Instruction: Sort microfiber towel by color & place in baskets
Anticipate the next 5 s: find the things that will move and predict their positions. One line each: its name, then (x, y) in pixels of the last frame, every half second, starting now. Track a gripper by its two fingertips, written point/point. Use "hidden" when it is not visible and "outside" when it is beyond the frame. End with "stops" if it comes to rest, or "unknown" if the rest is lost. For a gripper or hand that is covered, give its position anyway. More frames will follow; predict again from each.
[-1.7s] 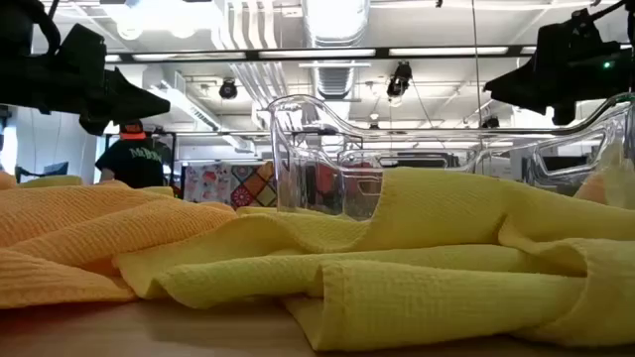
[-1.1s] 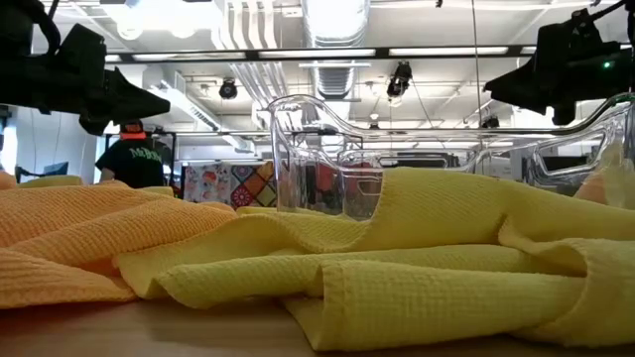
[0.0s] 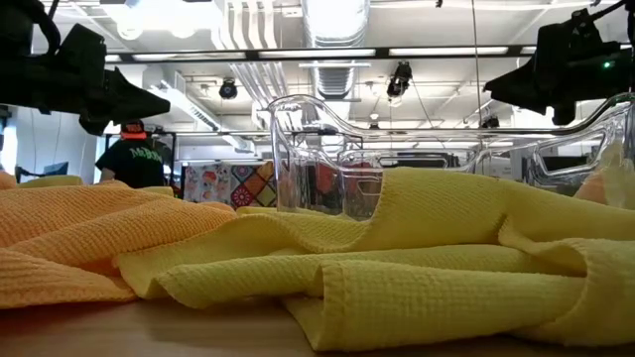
robot's left gripper: (167, 108)/(168, 106) (167, 108)/(168, 106) (167, 108)/(168, 106) (167, 100)/(168, 98) (165, 52)/(165, 48) (189, 73)/(190, 70) (200, 62)/(201, 59) (209, 56)/(210, 55) (200, 47)/(201, 46) (191, 57)/(192, 56) (192, 56)/(193, 55)
robot's right gripper: (484, 96)/(489, 101) (484, 96)/(489, 101) (484, 96)/(489, 101) (484, 96)/(489, 101) (481, 76)/(487, 83) (518, 112)/(531, 118) (522, 134)/(535, 140) (497, 143)/(515, 146) (505, 188)/(525, 185) (511, 220)/(531, 215) (513, 233)/(517, 232)

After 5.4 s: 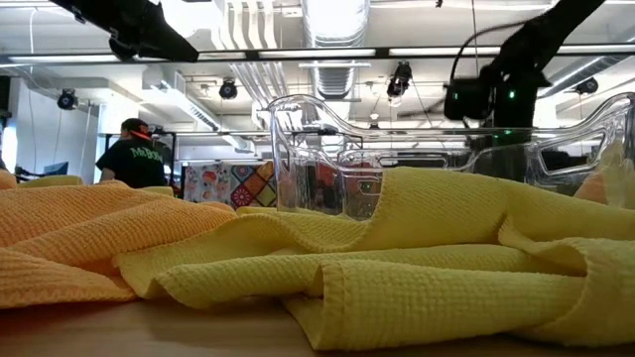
yellow microfiber towel: hidden (479, 169) (425, 113) (409, 120) (394, 127) (380, 142) (375, 159) (379, 174) (390, 182) (392, 182) (380, 192)
robot's left gripper: (195, 59)/(196, 58) (205, 72)/(207, 71) (206, 66)/(207, 65) (206, 65)/(207, 63) (202, 58)/(204, 57) (201, 61)/(202, 60) (199, 64)/(201, 62) (198, 66)/(199, 65) stops
robot's right gripper: (500, 201)/(501, 201) (471, 122)/(472, 122) (440, 40)/(441, 41) (409, 0)/(409, 1) (404, 35)/(404, 35) (385, 81)/(385, 81) (373, 110)/(374, 110) (397, 138)/(397, 138) (418, 155)/(418, 155) (393, 139)/(394, 139) (376, 177)/(376, 177)

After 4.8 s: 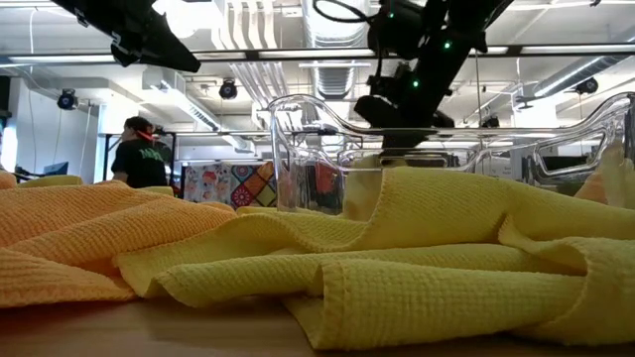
yellow microfiber towel: (382, 188) (377, 197) stops
robot's left gripper: (196, 69)/(197, 68) (196, 69)/(197, 68) (197, 69)/(197, 68) (194, 73)/(195, 71) (194, 74)/(195, 72) (190, 79)/(191, 76) (182, 83)/(183, 80) (177, 83)/(178, 79) (166, 90)/(166, 86) (127, 127)/(127, 123) (112, 161)/(113, 159)
robot's right gripper: (383, 163)/(384, 163) (370, 190)/(370, 190) (371, 203)/(371, 203) (371, 201)/(371, 201) (367, 201)/(376, 201) (368, 184)/(385, 184) (380, 164)/(395, 164) (386, 122)/(400, 126) (389, 91)/(400, 101) (397, 78)/(405, 91) (397, 78)/(404, 91)

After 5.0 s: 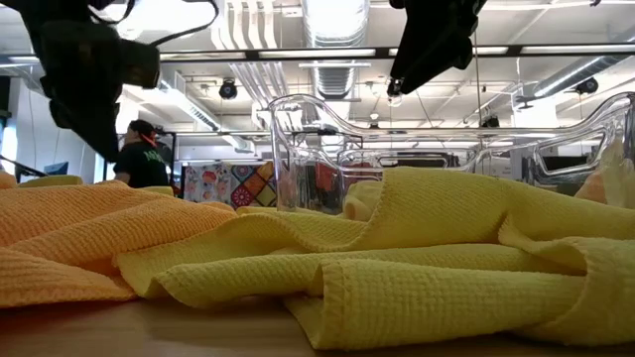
yellow microfiber towel: (94, 192) (94, 192) (94, 192) (96, 196) (100, 196) (141, 175) (197, 109) (245, 68) (262, 64) (272, 66) (278, 71)
robot's left gripper: (112, 161)/(113, 159) (96, 181)/(96, 180) (97, 188)/(98, 186) (100, 212)/(99, 217) (102, 220)/(102, 222) (138, 169)/(138, 169) (190, 83)/(190, 83) (242, 29)/(242, 29) (278, 34)/(278, 34) (297, 34)/(297, 34) (297, 30)/(297, 29)
robot's right gripper: (397, 78)/(404, 91) (397, 79)/(404, 91) (397, 79)/(403, 91) (397, 79)/(403, 91) (396, 78)/(402, 91) (398, 91)/(404, 102) (367, 91)/(374, 101) (326, 36)/(333, 49) (314, 36)/(324, 52) (301, 38)/(310, 50) (306, 43)/(306, 43)

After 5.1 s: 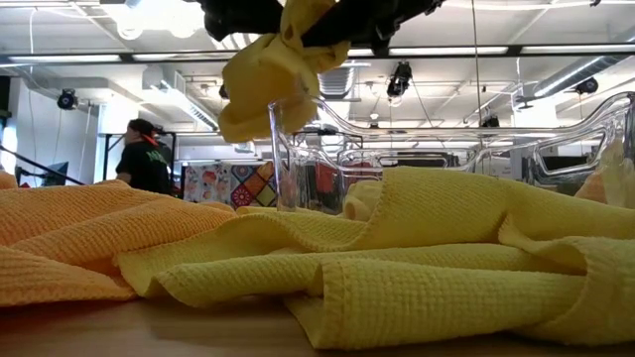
yellow microfiber towel: (279, 72) (353, 113) (402, 128) (408, 149) (402, 154) (397, 154) (391, 155) (389, 157) (387, 159) (387, 167) (385, 176)
robot's left gripper: (291, 33)/(293, 29) (262, 51)/(265, 42) (250, 56)/(252, 48) (243, 64)/(244, 58) (240, 68)/(240, 62) (233, 75)/(234, 69) (230, 78)/(231, 72) (218, 89)/(219, 83) (204, 97)/(206, 91) (188, 119)/(190, 115) (184, 122)/(186, 118)
robot's right gripper: (306, 45)/(307, 45) (368, 90)/(368, 90) (415, 102)/(416, 102) (408, 131)/(409, 131) (403, 137)/(404, 137) (399, 136)/(399, 136) (393, 134)/(393, 134) (393, 134)/(393, 134) (390, 139)/(390, 139) (390, 161)/(390, 161) (382, 180)/(390, 180)

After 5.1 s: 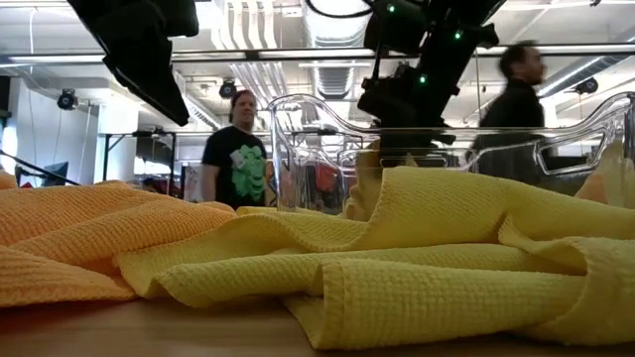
yellow microfiber towel: (384, 177) (378, 144) (378, 162) (377, 185) (376, 192) (378, 190) (383, 180) (391, 171) stops
robot's left gripper: (184, 122)/(186, 118) (184, 122)/(186, 118) (184, 122)/(186, 118) (184, 122)/(186, 118) (184, 122)/(186, 118) (184, 122)/(186, 118) (184, 122)/(186, 118) (184, 122)/(186, 118) (182, 123)/(184, 118) (182, 124)/(184, 119) (171, 134)/(176, 131)
robot's right gripper: (380, 174)/(391, 175) (378, 113)/(390, 120) (374, 140)/(377, 141) (376, 185)/(376, 185) (373, 192)/(373, 192) (373, 181)/(380, 182) (379, 162)/(392, 166) (394, 153)/(408, 158) (392, 136)/(411, 143) (376, 109)/(397, 122) (372, 96)/(390, 110)

